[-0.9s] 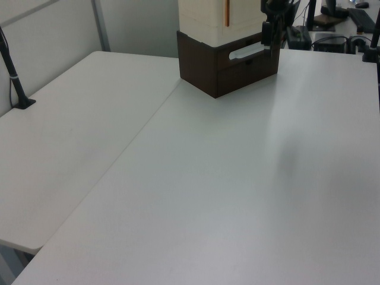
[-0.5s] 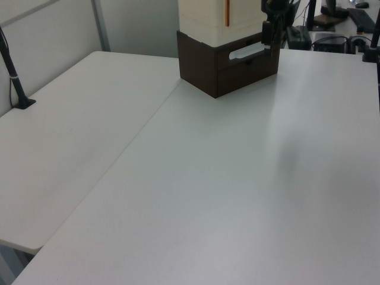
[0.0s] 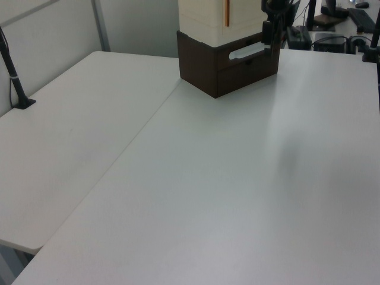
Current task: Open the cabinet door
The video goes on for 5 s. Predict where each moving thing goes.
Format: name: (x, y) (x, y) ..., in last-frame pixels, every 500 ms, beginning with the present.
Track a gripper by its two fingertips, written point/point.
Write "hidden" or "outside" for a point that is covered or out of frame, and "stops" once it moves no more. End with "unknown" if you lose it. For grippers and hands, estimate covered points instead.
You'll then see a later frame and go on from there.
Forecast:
gripper: (276, 43)/(268, 55) (277, 39)/(268, 50) (269, 17)/(252, 25) (258, 6)/(239, 12) (248, 5)/(229, 11) (241, 3)/(223, 8) (238, 3)/(221, 7) (232, 5)/(223, 8) (230, 6)/(225, 7) (231, 10)/(227, 11) (242, 13)/(238, 14)

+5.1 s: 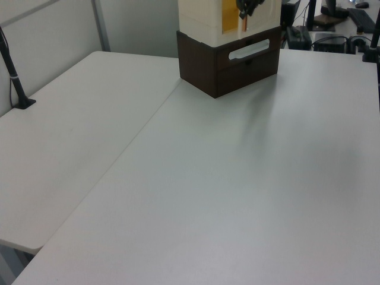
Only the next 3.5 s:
cream cabinet door with orange handle: (257, 14) (259, 15) (260, 15) (260, 15) (262, 15) (270, 16) (289, 16) (302, 14)
gripper: (248, 14)/(242, 16) (272, 14)/(254, 23) outside outside outside outside/(238, 5) (276, 2)/(264, 12) (278, 13)/(266, 23)

